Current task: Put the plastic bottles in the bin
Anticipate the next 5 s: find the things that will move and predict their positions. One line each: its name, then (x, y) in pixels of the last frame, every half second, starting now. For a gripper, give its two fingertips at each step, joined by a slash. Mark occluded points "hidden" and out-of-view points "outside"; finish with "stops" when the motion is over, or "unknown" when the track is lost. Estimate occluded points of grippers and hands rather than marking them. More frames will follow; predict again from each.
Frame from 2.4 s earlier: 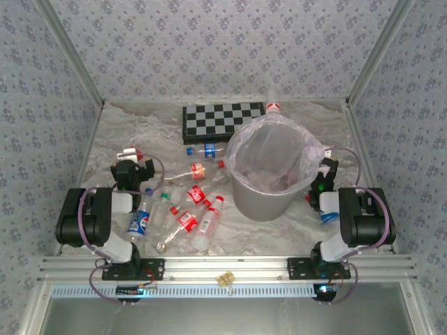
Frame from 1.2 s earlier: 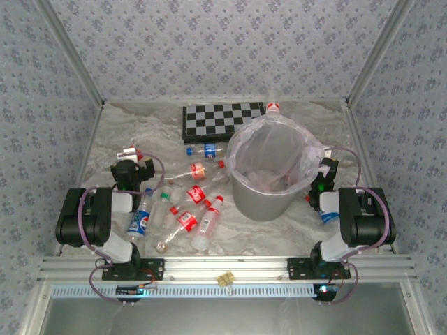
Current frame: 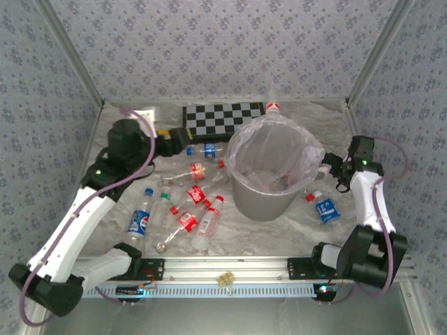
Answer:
gray bin with plastic liner: (272, 167) (272, 167) (271, 166) (266, 165) (261, 165) (252, 157) (254, 159) stops
clear bottle with white cap and red label: hidden hidden hidden hidden (323, 129) (315, 106) (255, 124) (247, 148) (247, 167) stops
robot's left gripper: (168, 132)/(187, 130) (211, 147)/(228, 151) (224, 147)/(235, 149) (232, 146)/(234, 147) (222, 135)/(224, 136) (213, 131)/(216, 131) (215, 131)/(217, 131) (218, 131)/(220, 131) stops
robot's right gripper: (324, 166)/(346, 180) (305, 128)/(325, 135) (294, 133)/(311, 138) (301, 134)/(311, 138) (319, 120)/(329, 124) (309, 99)/(319, 102) (247, 132)/(256, 129) (248, 157)/(257, 154) (245, 156)/(264, 149) (320, 141)/(346, 148) (316, 187)/(337, 206)

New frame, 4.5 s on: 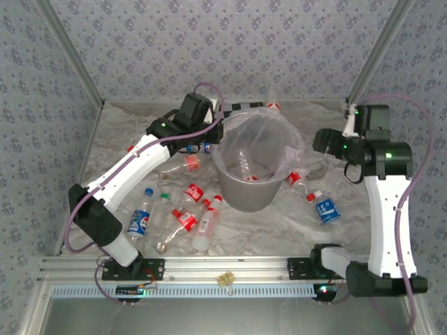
blue-label bottle with white cap: (328, 211) (328, 211) (328, 211) (329, 213) (327, 212) (335, 180) (353, 120) (271, 117) (261, 151) (262, 161) (261, 162)
cola bottle with red cap: (292, 174) (292, 174) (292, 174) (293, 175) (299, 166) stops
robot's right gripper: (319, 140)/(345, 147) (316, 186)/(338, 205) (315, 192)/(338, 207) (316, 201)/(340, 215) (325, 199)/(338, 208) (334, 165)/(347, 175) (353, 95)/(371, 104) (262, 96)/(278, 98) (248, 138)/(263, 137) (250, 150)/(265, 149) (243, 145)/(268, 142)

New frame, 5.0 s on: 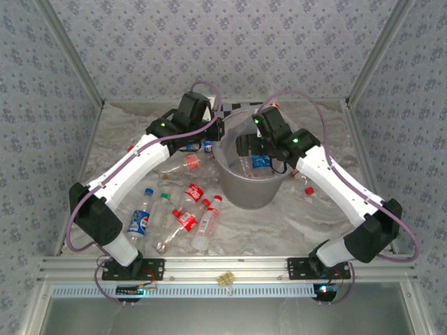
cola bottle with red cap: (297, 166) (297, 166) (297, 166) (299, 165) (302, 165) (321, 148) (295, 124) (268, 128) (250, 158) (250, 165) (252, 166)
robot's right gripper: (243, 145)/(268, 141) (263, 121)/(289, 120) (316, 137)/(337, 148) (289, 165)/(309, 170) (294, 167)/(309, 169) (314, 144)/(327, 148) (317, 113)/(331, 116) (253, 133)/(264, 131) (242, 156)/(257, 154) (248, 153)/(261, 152) (234, 167)/(243, 166)

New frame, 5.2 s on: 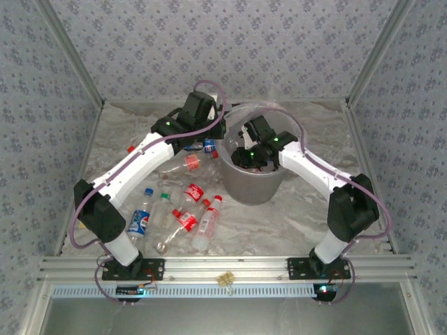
gray bin with plastic liner: (259, 153) (273, 157) (288, 162) (302, 167) (289, 163) (278, 160) (274, 158) (271, 158) (266, 158) (262, 159) (261, 159)
clear bottle with white cap and red label: hidden hidden hidden (286, 172) (273, 169) (262, 166) (258, 165) (256, 165) (251, 165) (247, 166) (246, 166)
blue-label bottle with white cap: (265, 159) (278, 163) (292, 167) (305, 171) (293, 167) (283, 163) (279, 161) (277, 161) (272, 161) (269, 161) (268, 161)
cola bottle with red cap: (253, 166) (266, 170) (280, 174) (293, 179) (281, 174) (271, 171) (267, 169) (265, 169) (260, 169) (257, 170) (256, 170)
clear bottle with green neck band: (159, 214) (159, 214) (159, 214) (159, 214) (159, 214) (159, 214) (159, 214) (159, 214) (160, 212) (163, 199) (176, 174)
robot's left gripper: (221, 126)/(223, 126) (226, 127)/(228, 127) (252, 127)/(254, 127) (267, 130)/(278, 134) (244, 114)/(269, 126) (138, 152)/(163, 148) (135, 201)/(160, 193) (150, 213)/(169, 208) (152, 213)/(173, 209) (156, 207)/(171, 204) (156, 175)/(170, 173)
robot's right gripper: (234, 165)/(241, 165) (242, 162)/(252, 161) (312, 132)/(332, 136) (325, 160)/(345, 169) (316, 153)/(331, 159) (300, 147)/(314, 152) (296, 145)/(311, 150) (294, 144)/(309, 149) (287, 145)/(303, 150) (282, 146)/(298, 150) (286, 126)/(310, 131)

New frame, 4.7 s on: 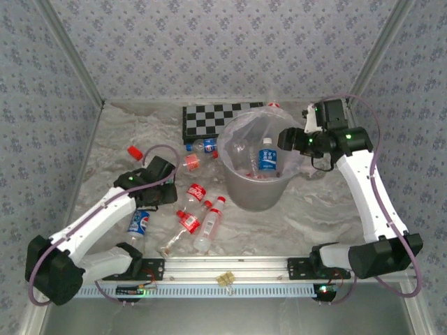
gray bin with plastic liner: (261, 159) (261, 159) (261, 159) (261, 159) (261, 159) (261, 160) (258, 161) (254, 159) stops
cola bottle with red cap: (256, 170) (256, 170) (256, 170) (256, 170) (256, 170) (256, 171) (253, 174) (247, 172) stops
clear bottle with green neck band: (165, 191) (183, 163) (196, 144) (203, 138) (231, 138) (261, 146) (248, 171) (244, 169) (244, 165) stops
robot's left gripper: (157, 198)/(171, 195) (164, 158)/(177, 157) (190, 153)/(200, 157) (194, 149)/(205, 153) (197, 149)/(215, 154) (208, 147)/(223, 149) (216, 148)/(228, 150) (186, 153)/(204, 154) (172, 196)/(191, 196) (195, 220)/(209, 223) (199, 234)/(216, 237)
robot's right gripper: (281, 142)/(299, 147) (281, 115)/(304, 120) (211, 124)/(227, 122) (210, 122)/(218, 122) (262, 83)/(269, 84) (266, 128)/(275, 128) (246, 158)/(254, 158) (241, 153)/(252, 153) (254, 132)/(270, 133) (288, 121)/(303, 125) (299, 120)/(315, 126)

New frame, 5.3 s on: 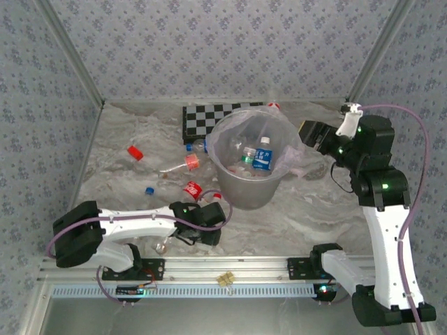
cola bottle with red cap: (244, 172) (244, 172) (244, 172) (244, 172) (244, 172) (244, 172) (242, 171) (233, 170) stops
clear bottle with green neck band: (244, 165) (244, 165) (244, 165) (244, 165) (244, 165) (244, 165) (244, 166) (241, 171) (237, 175) (232, 176) (232, 176)
frosted bottle with red cap: (211, 220) (201, 189) (176, 128) (191, 126) (210, 123) (245, 116) (255, 142) (252, 164) (247, 172) (246, 168) (246, 168)
robot's left gripper: (202, 234)/(215, 237) (193, 209)/(203, 210) (178, 149)/(188, 152) (201, 148)/(209, 153) (197, 141)/(209, 147) (197, 136)/(219, 141) (204, 145)/(221, 146) (208, 148)/(223, 148) (212, 147)/(226, 147) (212, 142)/(228, 143) (192, 143)/(214, 146)
robot's right gripper: (304, 125)/(320, 130) (299, 125)/(314, 128) (241, 106)/(257, 102) (199, 92)/(215, 87) (200, 95)/(205, 93) (258, 64)/(265, 63) (257, 115)/(263, 115) (251, 144)/(258, 144) (244, 154)/(250, 154) (248, 144)/(267, 142) (251, 135)/(262, 134)

